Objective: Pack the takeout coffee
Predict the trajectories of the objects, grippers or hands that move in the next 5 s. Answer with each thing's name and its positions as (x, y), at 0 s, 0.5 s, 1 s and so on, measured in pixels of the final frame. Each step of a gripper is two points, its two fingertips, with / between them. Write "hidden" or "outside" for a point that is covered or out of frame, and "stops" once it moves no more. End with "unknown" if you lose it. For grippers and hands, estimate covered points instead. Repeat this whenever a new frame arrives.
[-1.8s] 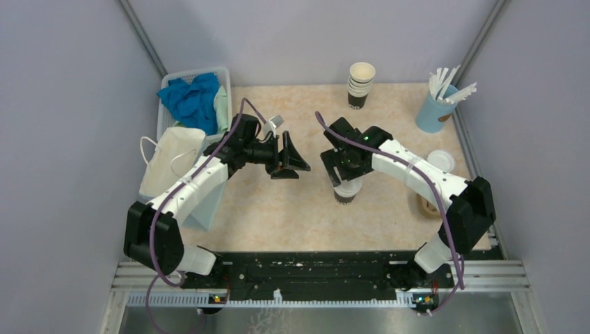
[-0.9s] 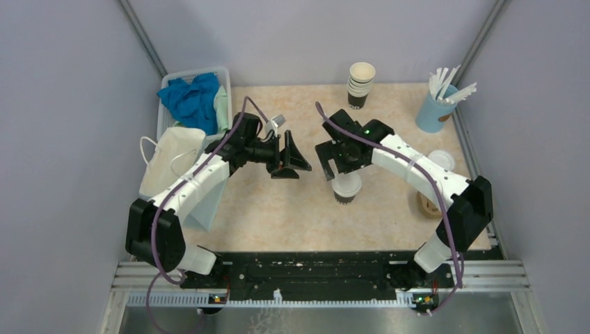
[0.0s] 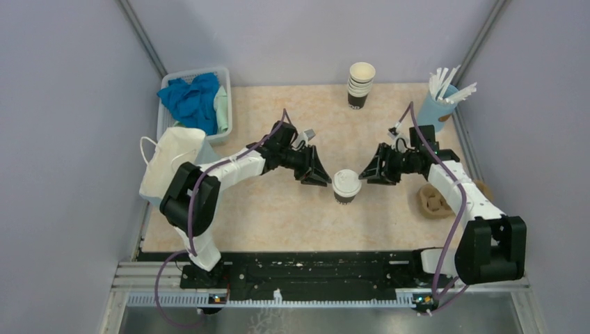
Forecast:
robot's left gripper: (327, 184)/(331, 181) (330, 183)/(333, 181) (333, 183)/(335, 182) (333, 183)/(336, 182) (331, 185)/(335, 183) (325, 173)/(336, 167) (342, 173)/(352, 167) (352, 170)/(361, 164) (347, 163)/(361, 157) (328, 184)/(339, 179) (341, 196)/(347, 193)
robot's right gripper: (360, 177)/(367, 180) (363, 178)/(368, 180) (362, 178)/(366, 181) (361, 181)/(365, 183) (362, 179)/(368, 183) (362, 180)/(370, 185) (355, 187)/(361, 191) (349, 189)/(356, 196) (357, 185)/(368, 195) (366, 168)/(374, 176) (364, 164)/(368, 169)

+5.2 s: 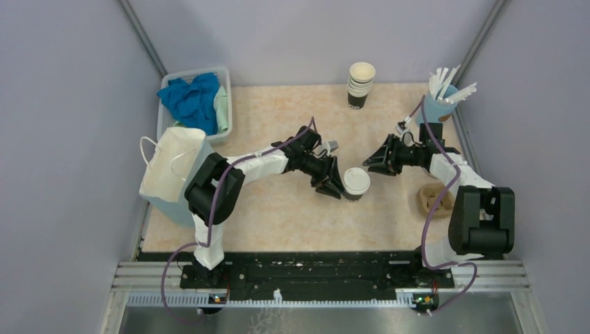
black coffee cup with white lid: (356, 184) (356, 183) (358, 181) (360, 180) (360, 180) (359, 180) (358, 181) (357, 183) (360, 190) (358, 197) (357, 195)
robot's left gripper: (342, 197)/(347, 194) (344, 194)/(350, 191) (338, 180)/(345, 176) (336, 179)/(345, 175) (340, 172)/(349, 168) (342, 172)/(349, 169) (339, 175)/(346, 173) (337, 177)/(344, 175) (332, 186)/(340, 184) (327, 185)/(338, 182) (336, 190)/(348, 185)
robot's right gripper: (363, 163)/(368, 168) (364, 168)/(367, 172) (366, 179)/(370, 183) (369, 176)/(375, 183) (369, 177)/(374, 183) (369, 179)/(374, 184) (368, 182)/(371, 187) (368, 180)/(373, 187) (373, 179)/(377, 185) (372, 181)/(382, 190) (368, 198)/(380, 205)

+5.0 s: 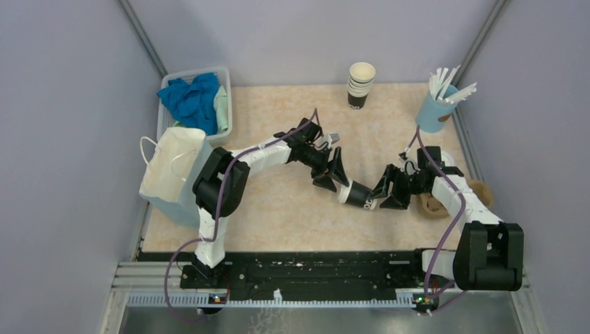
black coffee cup with white lid: (357, 195) (357, 185) (357, 175) (336, 165) (329, 146) (328, 140) (325, 150) (328, 171) (326, 179) (321, 182) (324, 187)
robot's left gripper: (337, 190)/(349, 185) (343, 185)/(354, 180) (353, 170)/(364, 166) (362, 185)/(374, 180) (309, 147)/(324, 138) (312, 127)/(325, 120) (310, 143)/(321, 133) (313, 162)/(324, 153) (310, 176)/(323, 167) (308, 172)/(322, 164) (312, 173)/(328, 166)
robot's right gripper: (368, 197)/(379, 205) (365, 193)/(372, 199) (358, 191)/(363, 198) (357, 188)/(364, 196) (348, 150)/(363, 157) (336, 126)/(344, 135) (330, 136)/(338, 146) (337, 160)/(348, 171) (333, 178)/(340, 185) (329, 177)/(334, 183) (328, 177)/(334, 184)

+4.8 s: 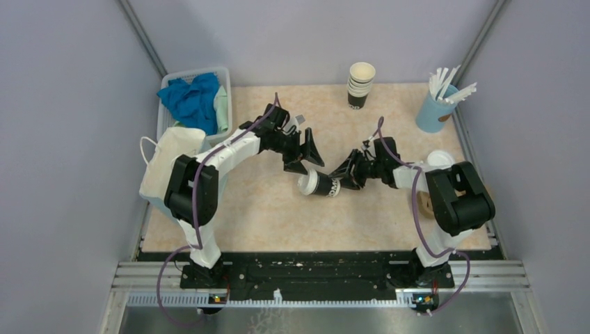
black coffee cup with white lid: (319, 184) (329, 191) (325, 212) (327, 224) (334, 237) (343, 246) (341, 240) (331, 209) (320, 193) (319, 188) (318, 186)
robot's left gripper: (310, 173)/(325, 165) (319, 180)/(336, 173) (332, 176)/(349, 171) (305, 176)/(325, 171) (292, 199)/(311, 193) (290, 198)/(308, 193) (288, 198)/(306, 193) (293, 193)/(311, 187) (301, 196)/(319, 189) (300, 192)/(319, 185) (299, 186)/(318, 179)
robot's right gripper: (328, 176)/(333, 184) (330, 179)/(337, 188) (333, 188)/(342, 197) (345, 178)/(365, 183) (341, 209)/(364, 223) (334, 231)/(357, 250) (340, 228)/(353, 241) (335, 198)/(343, 214) (324, 181)/(330, 198) (325, 175)/(329, 192) (324, 175)/(329, 192)

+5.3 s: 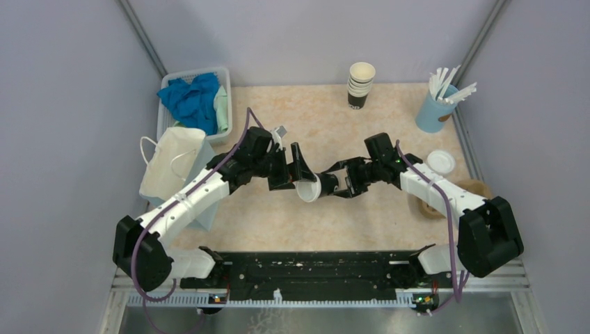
robot's left gripper: (296, 186)/(316, 179) (297, 186)/(316, 179) (296, 188)/(315, 181) (298, 187)/(315, 181) (297, 183)/(314, 177) (303, 179)/(324, 181) (310, 183)/(332, 194) (312, 176)/(337, 188) (249, 162)/(279, 162) (248, 168)/(278, 168) (249, 166)/(279, 168)
robot's right gripper: (323, 175)/(328, 192) (323, 175)/(328, 192) (322, 175)/(326, 192) (322, 173)/(326, 190) (323, 170)/(330, 196) (358, 172)/(384, 182) (369, 192)/(397, 196) (364, 195)/(390, 197) (313, 192)/(337, 179) stops

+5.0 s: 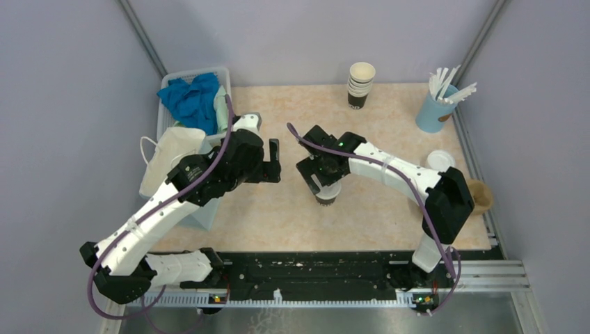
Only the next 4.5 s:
black coffee cup with white lid: (326, 189) (344, 177) (395, 156) (396, 156) (390, 153) stops
robot's left gripper: (249, 166)/(279, 168) (250, 165)/(280, 167) (256, 159)/(286, 162) (263, 157)/(292, 161) (266, 161)/(294, 163) (270, 170)/(298, 171) (287, 181)/(312, 180) (292, 183)/(318, 182) stops
robot's right gripper: (316, 191)/(336, 177) (332, 175)/(353, 168) (388, 146)/(412, 150) (388, 155)/(416, 157) (389, 144)/(418, 146) (430, 154)/(455, 168) (455, 181)/(464, 198) (454, 187)/(458, 196) stops

